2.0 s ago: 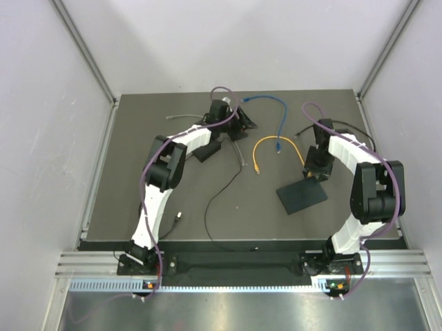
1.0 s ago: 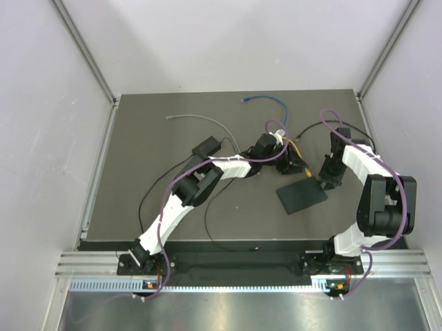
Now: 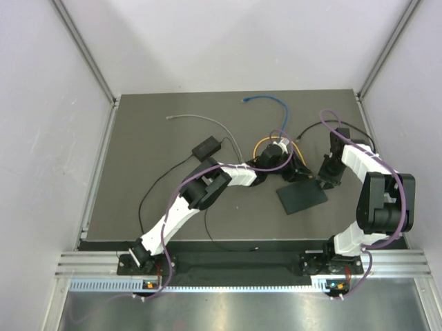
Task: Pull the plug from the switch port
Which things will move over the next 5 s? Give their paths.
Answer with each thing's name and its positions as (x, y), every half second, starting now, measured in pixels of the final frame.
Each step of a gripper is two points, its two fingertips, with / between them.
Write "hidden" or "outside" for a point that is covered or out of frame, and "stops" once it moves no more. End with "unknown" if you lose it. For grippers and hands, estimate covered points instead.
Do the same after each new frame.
yellow ethernet cable: (278, 150) (278, 150) (278, 150) (278, 150) (277, 149) (275, 148) (275, 148) (273, 147) (272, 146) (267, 147) (266, 147)
black network switch: (302, 195) (302, 195) (302, 195) (302, 195) (301, 195) (299, 193) (299, 193) (297, 191) stops
robot's left gripper: (309, 177)/(313, 174) (309, 177)/(312, 175) (310, 177)/(311, 176) (309, 176)/(310, 175) (306, 175)/(308, 174) (303, 173)/(304, 172) (302, 171)/(304, 170) (301, 168)/(301, 167) (299, 166)/(300, 166) (292, 167)/(296, 164) (289, 164)/(293, 160)
robot's right gripper: (319, 187)/(323, 189) (319, 187)/(323, 189) (319, 187)/(323, 189) (312, 180)/(321, 185) (309, 177)/(317, 183) (309, 173)/(316, 179) (309, 174)/(315, 180) (307, 173)/(313, 178) (306, 171)/(312, 176) (307, 174)/(316, 180) (309, 177)/(317, 183)

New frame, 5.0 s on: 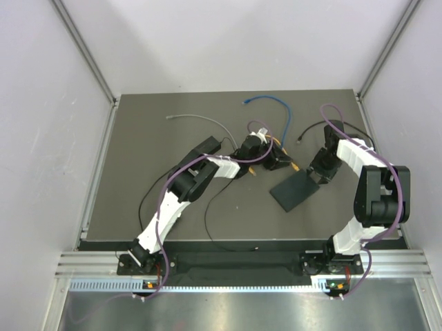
robot's left gripper: (289, 164)/(293, 160) (296, 171)/(299, 168) (298, 170)/(300, 168) (298, 170)/(299, 169) (299, 167)/(300, 165) (298, 168)/(299, 167) stops
robot's right gripper: (309, 177)/(317, 183) (309, 178)/(318, 183) (309, 178)/(318, 184) (309, 178)/(319, 184) (297, 168)/(308, 174) (297, 171)/(307, 176) (300, 170)/(308, 175) (299, 167)/(308, 174) (303, 167)/(311, 173) (303, 167)/(312, 173) (303, 169)/(306, 171)

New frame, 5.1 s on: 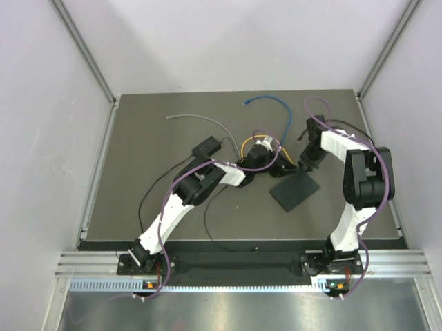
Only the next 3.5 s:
yellow ethernet cable: (266, 148) (266, 148) (263, 145) (261, 136) (260, 131) stops
gray ethernet cable: (213, 129) (213, 129) (211, 129) (205, 130) stops
robot's left gripper: (296, 169)/(297, 168) (294, 169)/(295, 168) (290, 167)/(291, 166) (277, 147)/(278, 146) (268, 141)/(282, 133) (254, 143)/(269, 136) (222, 180)/(236, 176) (217, 190)/(223, 186)
robot's right gripper: (303, 169)/(306, 171) (302, 170)/(305, 172) (299, 170)/(302, 172) (304, 176)/(308, 179) (311, 163)/(323, 167) (302, 165)/(323, 169) (284, 173)/(308, 177) (279, 183)/(300, 187)

